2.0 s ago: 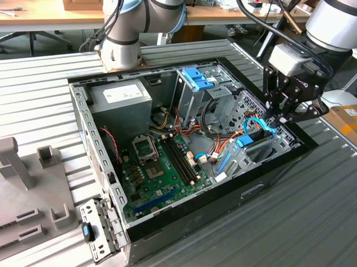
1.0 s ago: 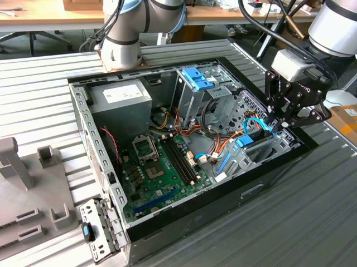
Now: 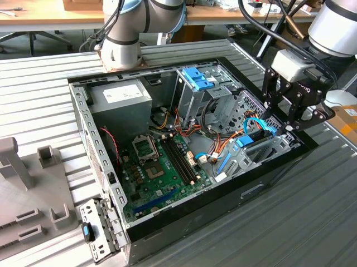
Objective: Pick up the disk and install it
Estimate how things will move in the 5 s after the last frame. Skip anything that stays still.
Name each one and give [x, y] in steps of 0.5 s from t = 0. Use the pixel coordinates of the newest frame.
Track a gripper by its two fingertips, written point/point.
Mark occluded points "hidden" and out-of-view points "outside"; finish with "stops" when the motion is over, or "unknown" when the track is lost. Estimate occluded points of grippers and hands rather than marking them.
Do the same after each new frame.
gripper: [269, 120]/[279, 130] [266, 116]/[284, 134] [265, 118]/[282, 136] [263, 122]/[279, 139] [262, 122]/[279, 140] [262, 122]/[279, 140] [262, 122]/[280, 140] [262, 121]/[281, 141] [264, 126]/[274, 137] [261, 120]/[271, 131] [264, 113]/[275, 124]

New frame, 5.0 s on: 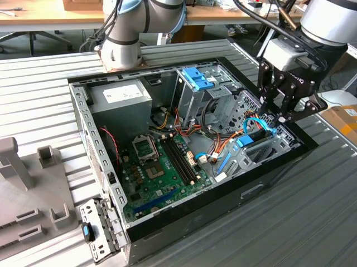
gripper: [264, 113]/[275, 124] [268, 114]/[279, 125] [272, 120]/[284, 132] [272, 126]/[283, 137] [271, 125]/[282, 137] stops

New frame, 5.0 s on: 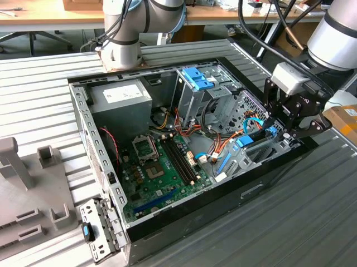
gripper: [269, 127]/[279, 138] [268, 127]/[279, 139] [268, 128]/[278, 139] [268, 128]/[278, 140] [266, 125]/[281, 141] [266, 126]/[280, 141] [271, 133]/[274, 135] [273, 134]/[273, 134] [272, 134]/[273, 134] [264, 128]/[264, 128] [257, 121]/[257, 121]

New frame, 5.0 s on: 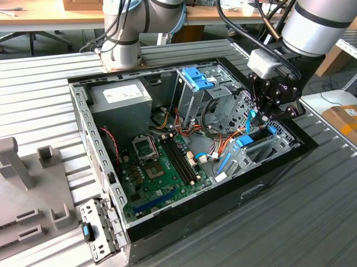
light blue SATA cable: [251, 120] [251, 119] [251, 118] [251, 118] [251, 118] [252, 118] [252, 117] [254, 119] [256, 122] stops
gripper: [257, 121]/[257, 121] [254, 118]/[254, 118] [253, 117]/[254, 117] [253, 117]/[254, 117] [256, 114]/[256, 114] [256, 112]/[257, 113] [257, 109]/[257, 109] [257, 109]/[257, 109] [256, 108]/[258, 110] [256, 107]/[258, 109] [257, 104]/[260, 107]

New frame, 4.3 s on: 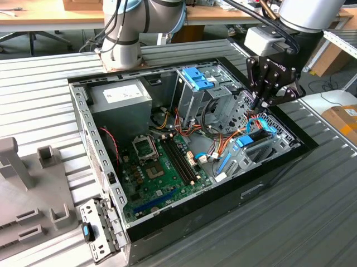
gripper: [256, 108]/[258, 110] [256, 106]/[259, 108] [259, 105]/[262, 107] [266, 112]/[268, 114] [267, 119]/[270, 122] [269, 118]/[272, 121] [272, 121]/[275, 123] [272, 121]/[275, 124] [268, 117]/[280, 128] stops

